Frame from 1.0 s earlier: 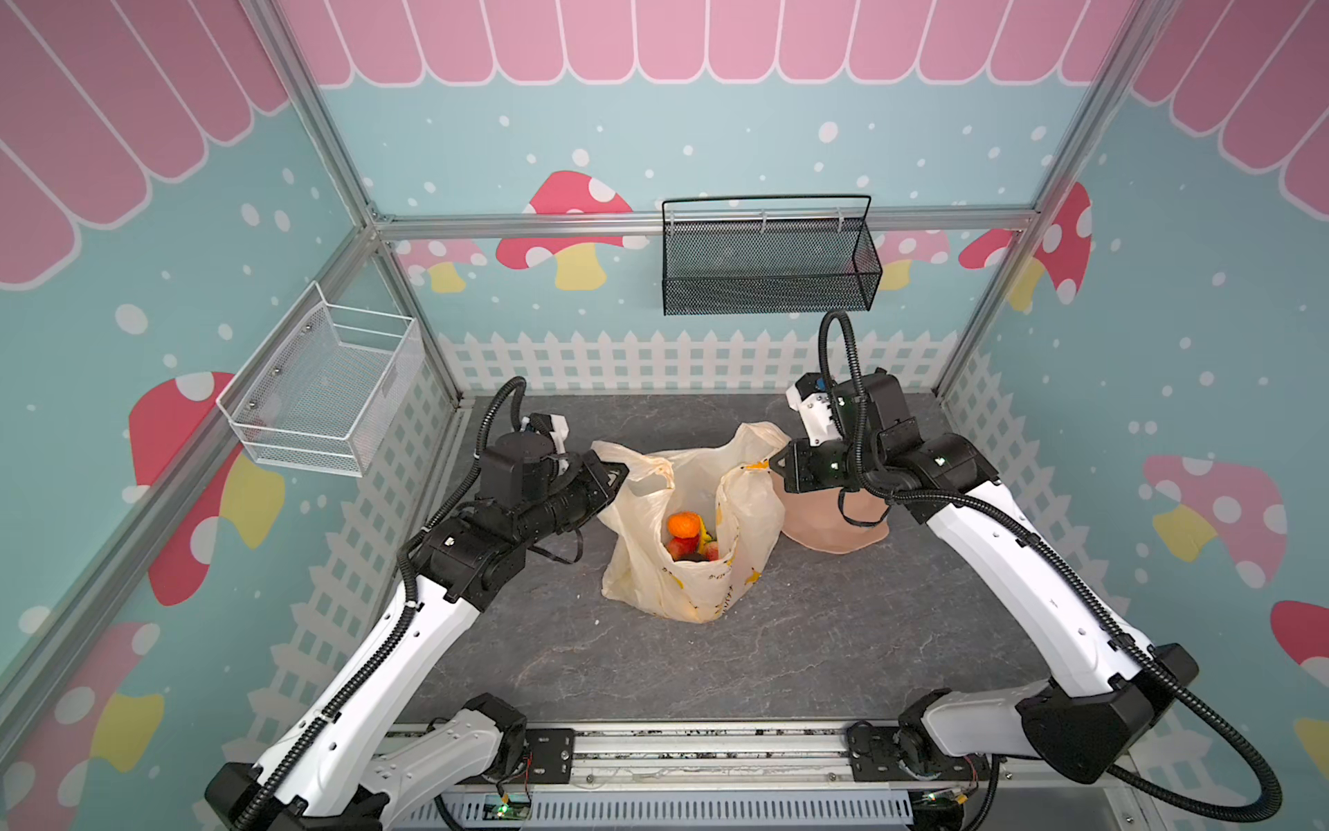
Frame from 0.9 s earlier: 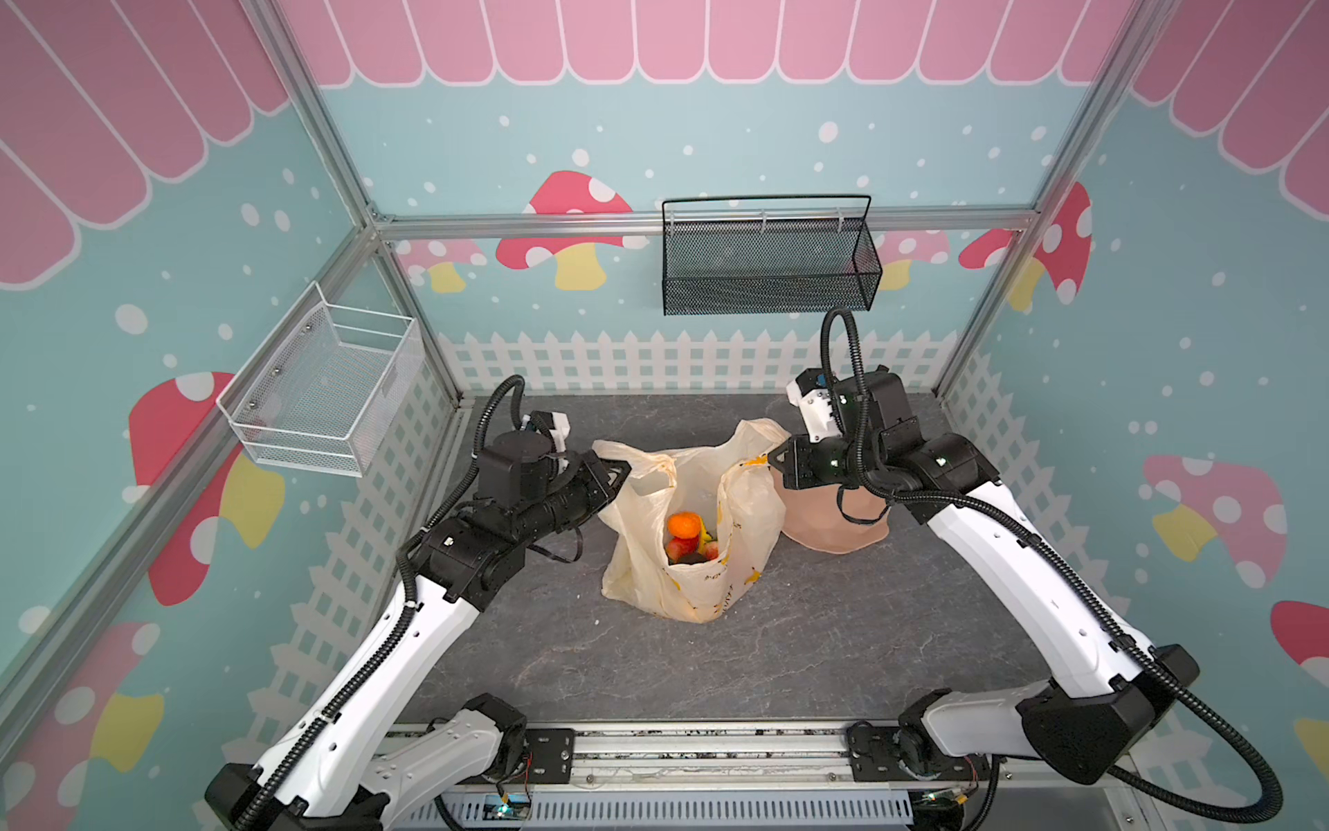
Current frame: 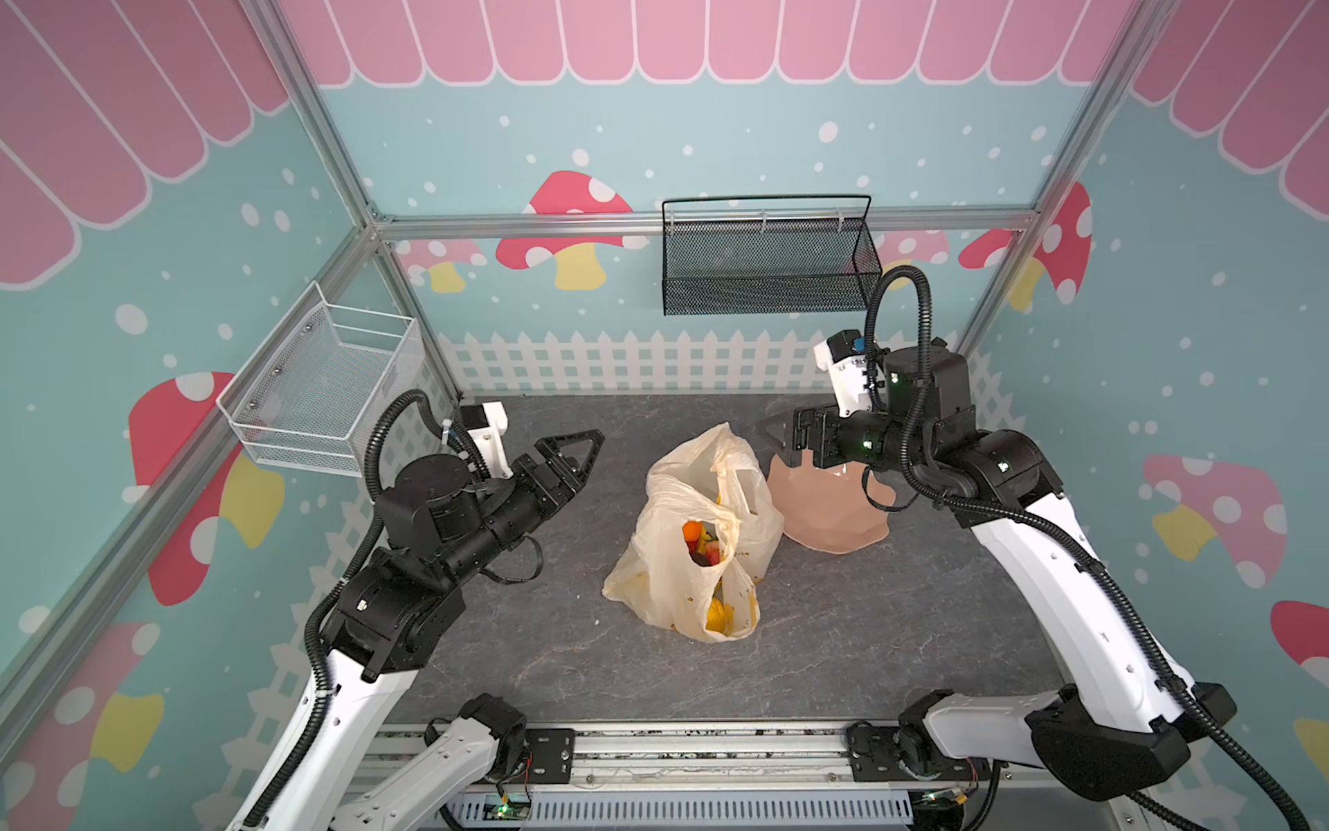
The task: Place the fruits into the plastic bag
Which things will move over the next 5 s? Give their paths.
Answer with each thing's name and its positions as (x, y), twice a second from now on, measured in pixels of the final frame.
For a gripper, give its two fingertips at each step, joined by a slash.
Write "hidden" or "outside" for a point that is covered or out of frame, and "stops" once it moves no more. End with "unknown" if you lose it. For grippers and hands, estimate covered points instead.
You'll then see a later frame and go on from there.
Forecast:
robot's left gripper: (579, 461)/(602, 437) (578, 468)/(608, 447) (686, 520)/(742, 539) (694, 538)/(751, 555) (714, 546)/(716, 547) (624, 535)/(625, 536) (630, 534)/(631, 534) (596, 516)/(596, 516) (584, 517)/(584, 517) (598, 525)/(605, 525) (544, 535)/(571, 531)
robot's right gripper: (760, 426)/(808, 416) (761, 443)/(805, 429) (762, 467)/(803, 450) (768, 479)/(811, 463) (771, 482)/(815, 466) (738, 500)/(776, 484) (739, 480)/(784, 466) (771, 465)/(773, 464) (798, 471)/(800, 471) (800, 491)/(806, 489) (798, 483)/(824, 475)

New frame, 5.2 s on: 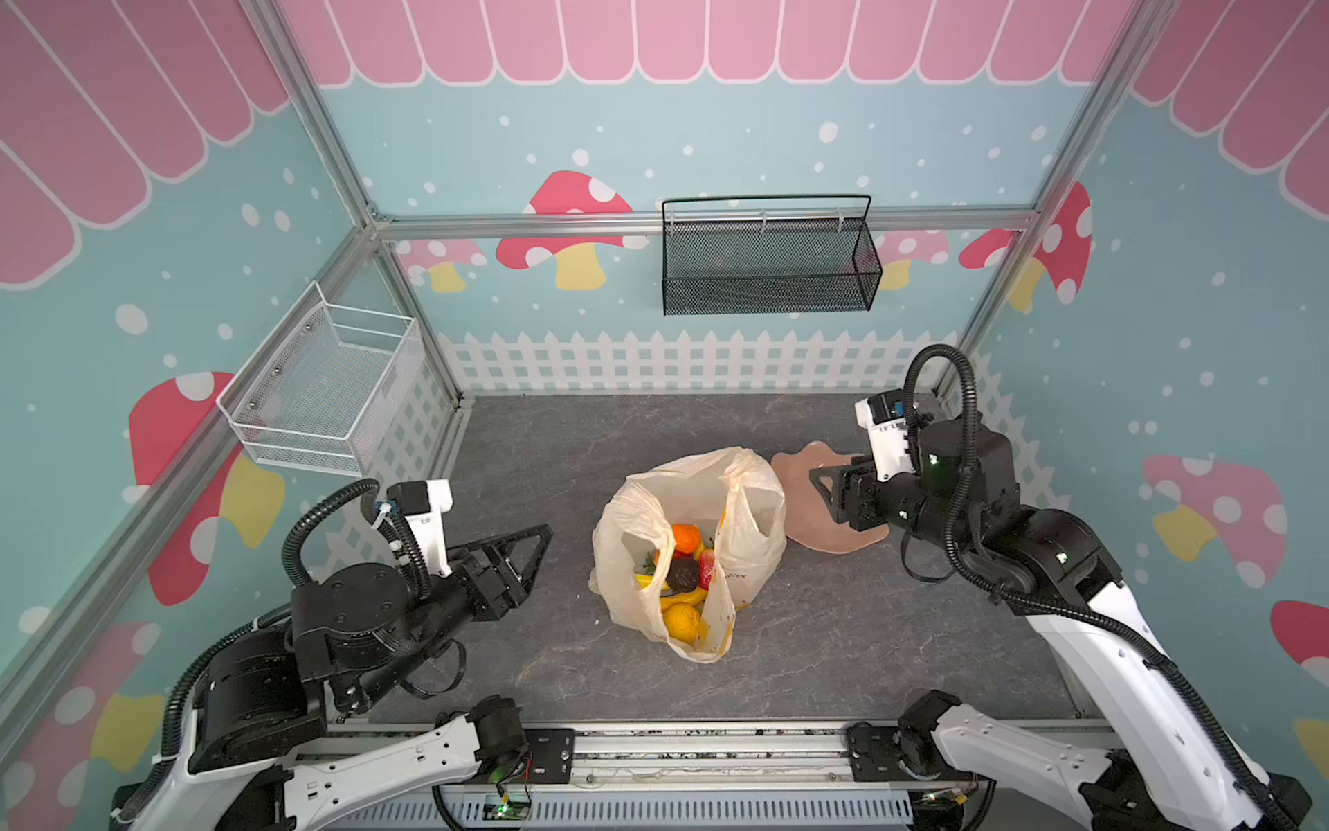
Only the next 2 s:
robot's left gripper: (519, 538)/(552, 531) (488, 538)/(554, 518) (452, 558)/(509, 530) (495, 533)/(548, 522) (517, 506)/(568, 503)
robot's right gripper: (813, 473)/(851, 462) (847, 447)/(908, 443) (892, 478)/(947, 488) (878, 509)/(931, 514) (872, 519)/(926, 522)

